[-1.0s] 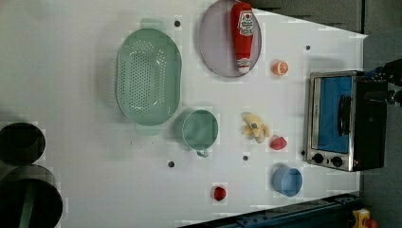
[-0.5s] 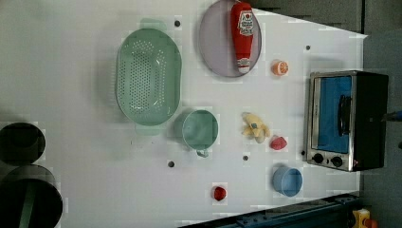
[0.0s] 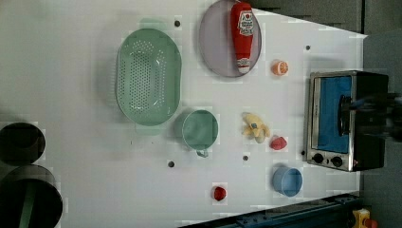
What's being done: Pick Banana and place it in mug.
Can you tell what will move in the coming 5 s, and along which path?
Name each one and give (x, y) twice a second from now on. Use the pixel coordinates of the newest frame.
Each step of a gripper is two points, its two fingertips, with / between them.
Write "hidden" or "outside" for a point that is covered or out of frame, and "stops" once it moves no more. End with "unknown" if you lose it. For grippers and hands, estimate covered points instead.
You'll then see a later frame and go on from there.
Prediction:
yellow peeled toy banana: (256, 127) (256, 127) (256, 127) (258, 126) (261, 125) (279, 124) (312, 125) (349, 121) (297, 137) (255, 138) (221, 130)
black robot gripper: (344, 106)/(358, 130) (281, 132)/(301, 141) (270, 119)/(278, 119) (264, 120)/(271, 120) (260, 124)/(266, 124) (276, 126)/(280, 126) (308, 126)/(313, 127) (345, 123)/(350, 124) (289, 140)/(295, 140) (247, 141)/(253, 141) (214, 133)/(219, 133)

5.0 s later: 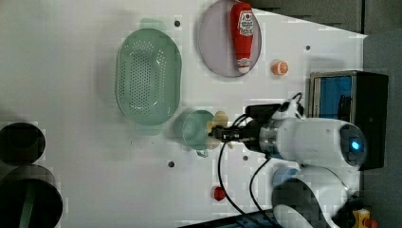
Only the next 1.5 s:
yellow peeled toy banana: (218, 130) (208, 137) (199, 130) (200, 129)
black robot gripper: (211, 132)/(216, 133) (202, 142)/(208, 142) (222, 131)/(231, 132) (254, 116)/(264, 118)

